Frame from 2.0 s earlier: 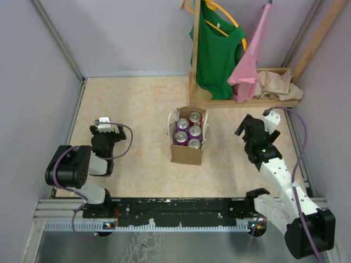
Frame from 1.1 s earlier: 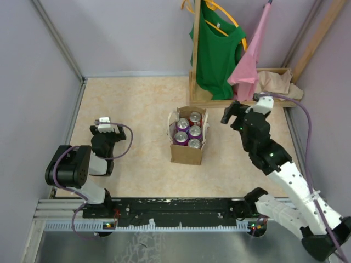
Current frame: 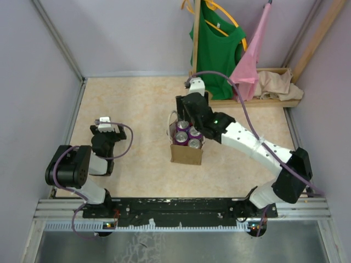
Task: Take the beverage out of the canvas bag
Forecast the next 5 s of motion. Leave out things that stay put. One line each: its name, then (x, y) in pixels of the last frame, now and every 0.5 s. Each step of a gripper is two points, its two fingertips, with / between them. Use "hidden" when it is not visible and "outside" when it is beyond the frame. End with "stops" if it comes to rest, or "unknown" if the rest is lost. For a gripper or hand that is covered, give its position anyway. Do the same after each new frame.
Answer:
robot's right gripper: (181, 109)/(196, 107) (183, 114)/(196, 113) (186, 122)/(199, 122) (187, 121)/(202, 124) (187, 117)/(202, 121) (188, 117)/(202, 122) (190, 120)/(202, 124) (190, 119)/(203, 121) (193, 101)/(208, 102) (234, 89)/(251, 94) (251, 121)/(265, 127)

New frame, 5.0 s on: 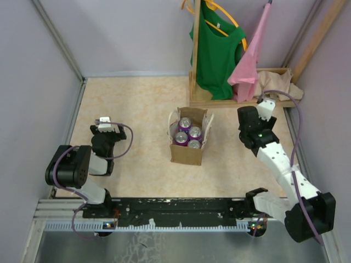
robot's right gripper: (250, 123)/(264, 129) (236, 124)/(249, 128) (230, 124)/(242, 128) (224, 124)/(243, 128) (230, 91)/(253, 97) (184, 119)/(205, 112) (188, 128)/(207, 122) (183, 135)/(201, 129) (186, 133)/(202, 131) (188, 133)/(203, 132) (188, 129)/(202, 129)

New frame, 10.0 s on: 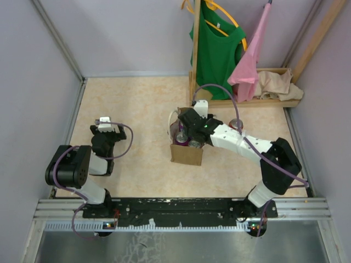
robot's right gripper: (189, 131)/(204, 131) (187, 134)/(202, 134) (189, 135)/(201, 135) (187, 124)/(200, 121) (195, 99)/(211, 97) (231, 93)/(248, 95) (227, 104)/(241, 105) (213, 110)/(226, 110) (209, 121)/(222, 121) (208, 121)/(220, 122) (207, 119)/(225, 121)

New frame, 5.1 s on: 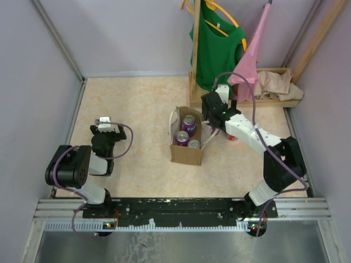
robot's right gripper: (209, 115)/(228, 116) (194, 91)/(215, 91) (184, 117)/(199, 114) (179, 127)/(197, 124) (183, 128)/(200, 126) (184, 131)/(196, 130) (186, 129)/(186, 129) (178, 119)/(178, 119) (174, 117)/(188, 115) (177, 120)/(191, 119) (181, 119)/(200, 118)

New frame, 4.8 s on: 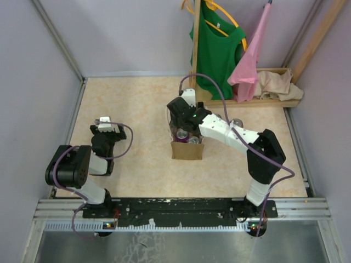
robot's right gripper: (178, 120)/(197, 119) (182, 120)/(200, 119) (181, 121)/(196, 120) (182, 121)/(194, 120) (183, 116)/(196, 114) (183, 96)/(199, 94) (235, 106)/(252, 110) (231, 143)/(246, 146) (227, 147)/(240, 151) (226, 148)/(240, 151) (223, 142)/(242, 148)

